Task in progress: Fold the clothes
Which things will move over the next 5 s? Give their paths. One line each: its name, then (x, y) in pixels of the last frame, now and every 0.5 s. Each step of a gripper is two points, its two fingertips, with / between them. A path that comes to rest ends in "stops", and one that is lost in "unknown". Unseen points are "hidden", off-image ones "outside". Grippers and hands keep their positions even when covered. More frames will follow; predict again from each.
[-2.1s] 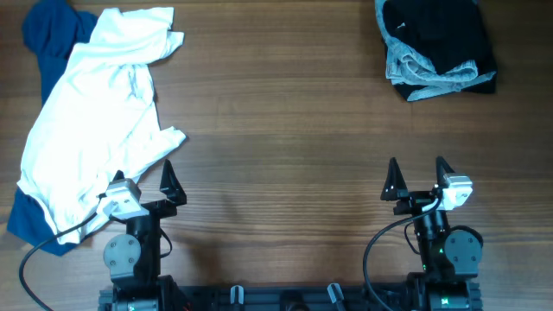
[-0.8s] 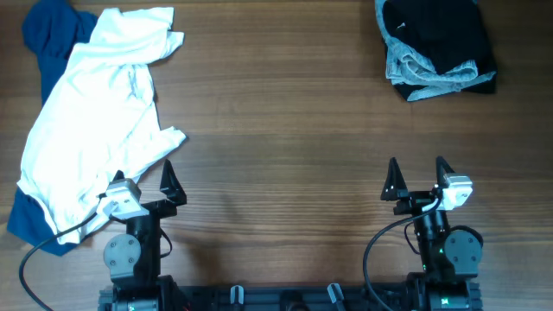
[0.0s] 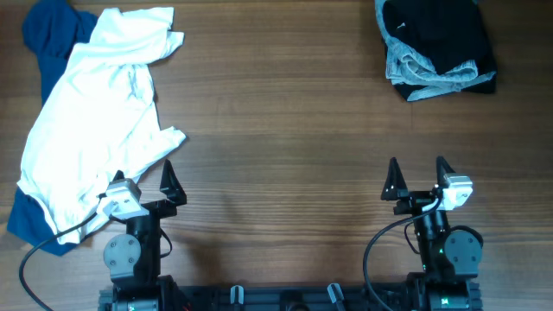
white Puma t-shirt: (93, 124) (93, 124) (93, 124) (93, 124) (94, 123) (131, 112) (217, 86) (234, 79) (235, 87) (233, 103) (230, 120)
robot's left gripper: (122, 171)/(166, 162) (120, 169)/(165, 160) (106, 149)/(154, 135) (138, 134)/(178, 119) (148, 142)/(176, 131) (181, 94)/(181, 94) outside outside outside outside outside
robot's right gripper: (394, 159)/(438, 158) (402, 153)/(448, 151) (391, 89)/(438, 80) (361, 73)/(399, 70) (355, 84)/(389, 83) (358, 84)/(387, 83) (314, 100)/(341, 89) (257, 111)/(265, 104) (308, 83)/(309, 83) (361, 20)/(362, 20) (407, 50)/(408, 50)

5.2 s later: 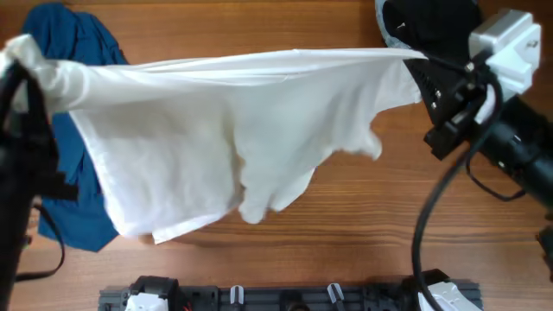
white Puma t-shirt: (229, 125) (245, 123) (263, 119) (266, 118) (266, 118) (266, 118) (273, 118) (282, 118) (280, 118) (270, 113) (264, 109)
robot's left gripper: (21, 51)/(22, 51) (63, 55)/(63, 55) outside (139, 30)/(192, 24) (155, 74)/(183, 69) (188, 90)/(189, 90) (206, 75)/(206, 75) (202, 95)/(234, 93) (203, 97)/(227, 98) (189, 69)/(190, 69) (108, 51)/(124, 45)
robot's right gripper: (410, 49)/(410, 49) (417, 64)/(418, 64) (380, 5)/(390, 3) (368, 48)/(409, 45) (359, 64)/(395, 63) (359, 60)/(396, 59) (360, 58)/(396, 56) (361, 58)/(398, 56) stops

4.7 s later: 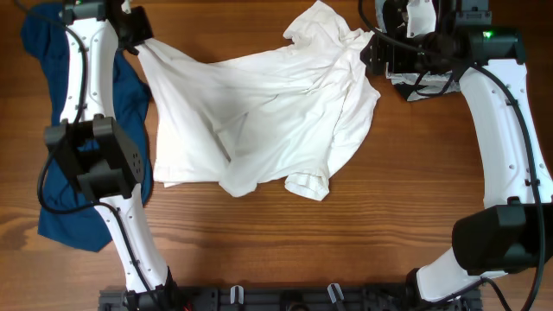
robot's left gripper: (141, 34)/(142, 34) (85, 67)/(122, 48) (119, 82)/(170, 58) (180, 182)/(215, 160) (149, 189)/(162, 171) (152, 179)/(160, 166) (138, 145)/(138, 145) (155, 117)/(163, 111) (130, 156)/(162, 133) (146, 146)/(159, 136) (117, 113)/(117, 113)
robot's right gripper: (361, 56)/(399, 54) (362, 53)/(400, 51) (357, 55)/(396, 57) (357, 67)/(395, 70) (357, 58)/(395, 59) (354, 62)/(391, 64) (354, 66)/(391, 69) (354, 71)/(391, 74) (355, 70)/(393, 72) (355, 70)/(393, 72) (351, 110)/(385, 114)

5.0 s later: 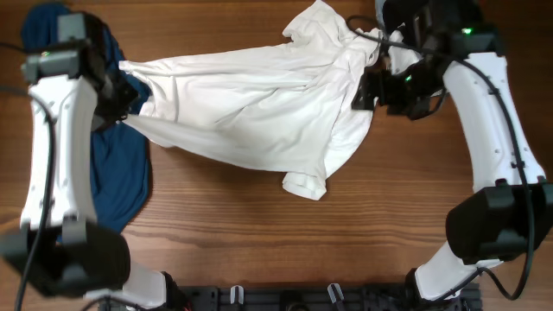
white Puma t-shirt: (268, 101) (270, 95) (263, 94) (249, 94) (249, 98) (249, 98) (252, 99) (255, 101) (268, 85) (299, 19) (249, 39)
robot's left gripper: (117, 113)/(117, 113) (95, 78)/(95, 78) (76, 53)/(76, 53) (42, 47)/(43, 47) (50, 52)/(50, 52) (54, 60)/(54, 60) (40, 66)/(40, 66) outside outside outside outside
robot's right gripper: (351, 110)/(385, 114) (285, 188)/(313, 181) (292, 175)/(319, 169) (291, 176)/(319, 171) (294, 173)/(317, 168) (282, 186)/(299, 176) (365, 76)/(365, 76) outside outside outside outside

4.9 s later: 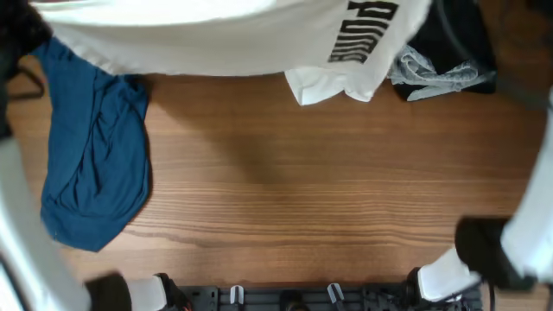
white Puma t-shirt: (251, 28) (242, 86) (262, 18) (256, 62) (257, 98) (259, 130) stops
robot's left gripper: (18, 2)/(18, 2) outside outside (75, 82)/(75, 82) (108, 184)/(108, 184) (108, 185)/(108, 185) (116, 140)/(116, 140) (93, 146)/(129, 118) (107, 103)/(144, 77) (107, 84)/(143, 60) (122, 72)/(157, 58)
robot's right gripper: outside outside outside outside (419, 132)/(419, 132) (402, 143)/(403, 143) (385, 107)/(386, 107) (379, 74)/(414, 78) (382, 48)/(420, 46) (376, 36)/(415, 33) (375, 35)/(413, 31)

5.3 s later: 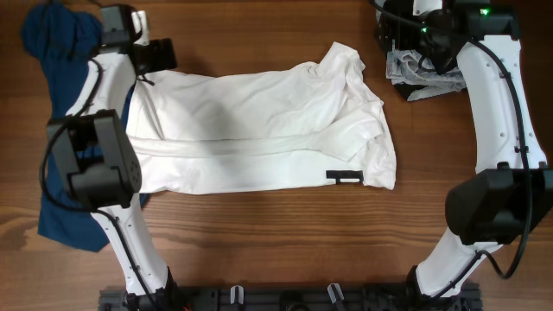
white Puma t-shirt: (257, 130) (257, 130) (255, 127) (253, 125) (255, 128) (256, 129) (256, 127) (257, 135) (259, 157) (271, 156) (308, 153)
robot's left gripper: (140, 58)/(175, 54) (137, 64)/(172, 58) (136, 70)/(148, 68) (122, 50)/(122, 50) (148, 72)/(148, 72) (149, 82)/(149, 82) (142, 85)/(142, 85) (128, 104)/(128, 103) (112, 168)/(144, 154) (116, 155)/(155, 136) (155, 158)/(190, 145)
robot's right gripper: (375, 32)/(414, 29) (373, 35)/(411, 31) (372, 38)/(407, 35) (368, 35)/(397, 32) (346, 40)/(370, 37) (324, 41)/(346, 35) (338, 51)/(339, 50) (369, 82)/(370, 82) (362, 137)/(391, 141) (400, 143)/(401, 144) (406, 132)/(432, 145)

